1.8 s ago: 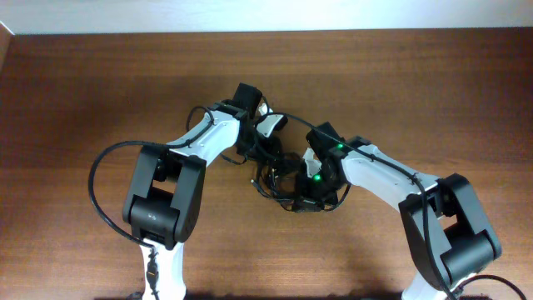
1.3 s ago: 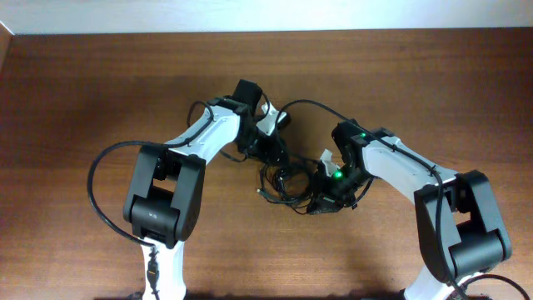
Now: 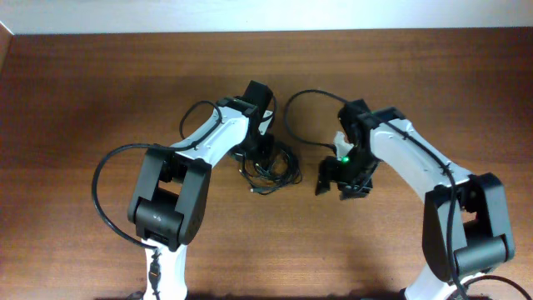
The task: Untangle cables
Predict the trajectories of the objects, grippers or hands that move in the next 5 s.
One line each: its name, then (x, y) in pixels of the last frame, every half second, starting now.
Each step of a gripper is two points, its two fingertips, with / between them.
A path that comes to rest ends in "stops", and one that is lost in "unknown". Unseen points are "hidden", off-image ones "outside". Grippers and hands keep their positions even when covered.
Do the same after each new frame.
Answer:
tangled black cables: (271, 168) (268, 168) (266, 168) (266, 168) (275, 171) (281, 168) (278, 167) (275, 167) (274, 167) (277, 168) (278, 171)
robot's right gripper: (318, 193)/(340, 198) (297, 177)/(309, 178) (295, 173)/(302, 173) (294, 174)/(306, 173) (319, 185)/(319, 185) (355, 175)/(355, 175) (320, 194)/(343, 182) (290, 203)/(301, 203) (297, 190)/(298, 190) (321, 205)/(321, 205) (317, 195)/(317, 195)

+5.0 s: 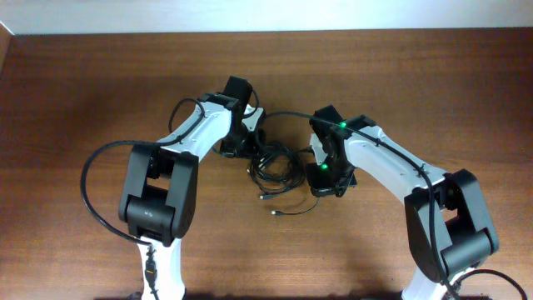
tangled black cables: (278, 171) (272, 171) (274, 171) (274, 171) (274, 171) (272, 165) (269, 157) (276, 164) stops
robot's right gripper: (317, 195)/(317, 195) (287, 207)/(295, 205) (291, 160)/(296, 163) (295, 162)/(299, 166) (294, 161)/(299, 165) (298, 163)/(298, 163) (294, 133)/(294, 133) (313, 112)/(313, 112) (272, 150)/(282, 155) (282, 149)/(291, 155) (280, 144)/(284, 147)

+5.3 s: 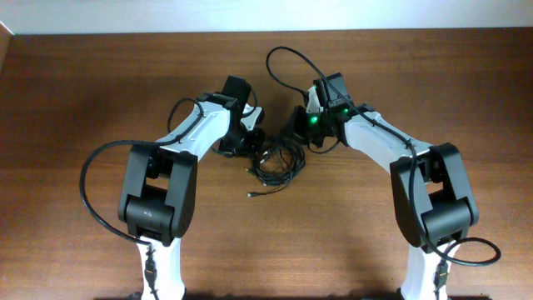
tangled black cables: (277, 163) (277, 163) (277, 163) (254, 144) (251, 116) (261, 124) (282, 151) (270, 145) (286, 150) (289, 166) (301, 168)
robot's left gripper: (256, 155)/(256, 155) (256, 155)/(256, 155) (256, 155)/(256, 155) (234, 153)/(234, 153) (223, 128)/(223, 128) (213, 150)/(213, 150) (247, 141)/(247, 141) (231, 156)/(231, 156) (239, 166)/(239, 166) (273, 146)/(273, 146) (273, 146)/(273, 146)
robot's right gripper: (281, 131)/(282, 131) (278, 133)/(285, 136) (276, 132)/(277, 134) (276, 109)/(276, 109) (292, 80)/(292, 80) (328, 65)/(328, 65) (322, 100)/(322, 100) (329, 85)/(329, 85) (351, 72)/(351, 72) (342, 113)/(342, 113) (388, 144)/(388, 144)

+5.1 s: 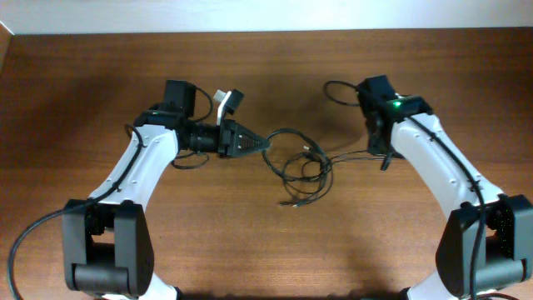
tangled black cables: (304, 167) (296, 169) (268, 167) (273, 166) (287, 166) (287, 170) (281, 169) (276, 168) (268, 161) (247, 139) (248, 149)
robot's left gripper: (269, 144)/(269, 144) (240, 153)/(240, 153) (183, 166)/(183, 166) (172, 157)/(194, 144) (241, 153)/(264, 149) (280, 172)/(300, 171) (276, 161)/(276, 161) (265, 150)/(296, 148) (281, 161)/(281, 161) (246, 129)/(248, 128) (240, 133)/(253, 132)
robot's right gripper: (403, 148)/(403, 148) (416, 158)/(416, 158) (384, 158)/(384, 158) (386, 158)/(386, 158) (380, 157)/(381, 157) (367, 167)/(367, 167) (350, 184)/(350, 184) (341, 192)/(344, 192) (336, 195)/(338, 195) (317, 190)/(333, 189) (308, 171)/(312, 171)

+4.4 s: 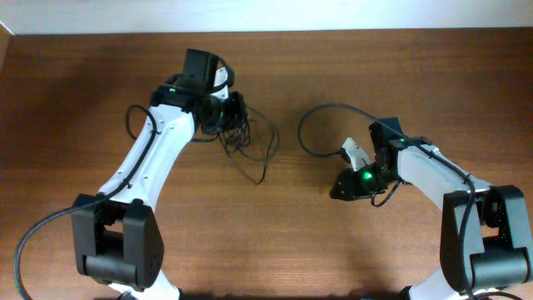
tangled black cables: (247, 137) (248, 147) (249, 156) (250, 161) (250, 160) (249, 150) (243, 141) (258, 156) (262, 161) (262, 163) (263, 165)
robot's left gripper: (245, 119)/(246, 119) (244, 132)/(253, 132) (244, 140)/(263, 140) (246, 145)/(270, 144) (256, 151)/(269, 150) (251, 134)/(251, 134) (230, 123)/(232, 123) (227, 131)/(250, 125) (252, 136)/(273, 134) (249, 139)/(260, 138) (252, 144)/(256, 144)
robot's right gripper: (330, 195)/(340, 194) (308, 171)/(313, 171) (285, 185)/(291, 183) (273, 190)/(281, 186) (276, 175)/(276, 175) (303, 161)/(303, 161) (315, 165)/(315, 165) (318, 174)/(318, 174) (320, 175)/(320, 175) (307, 165)/(307, 165) (315, 172)/(315, 172)

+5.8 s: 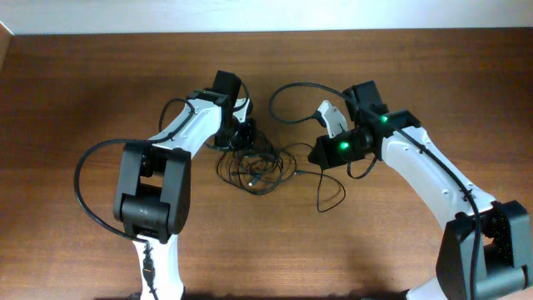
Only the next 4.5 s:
robot's left gripper: (251, 147)/(253, 146) (249, 148)/(252, 148) (249, 148)/(251, 147) (249, 148)/(251, 147) (247, 147)/(250, 147) (247, 147)/(249, 147) (245, 147)/(247, 147) (243, 147)/(245, 147) (237, 144)/(243, 143) (236, 152)/(242, 151)
robot's right gripper: (311, 158)/(311, 158) (328, 159)/(328, 159) (342, 167)/(342, 167) (330, 181)/(342, 180) (302, 162)/(317, 158) (253, 178)/(259, 170) (253, 178)/(258, 172) (251, 177)/(256, 171) (259, 170)/(264, 163) (257, 178)/(263, 171)

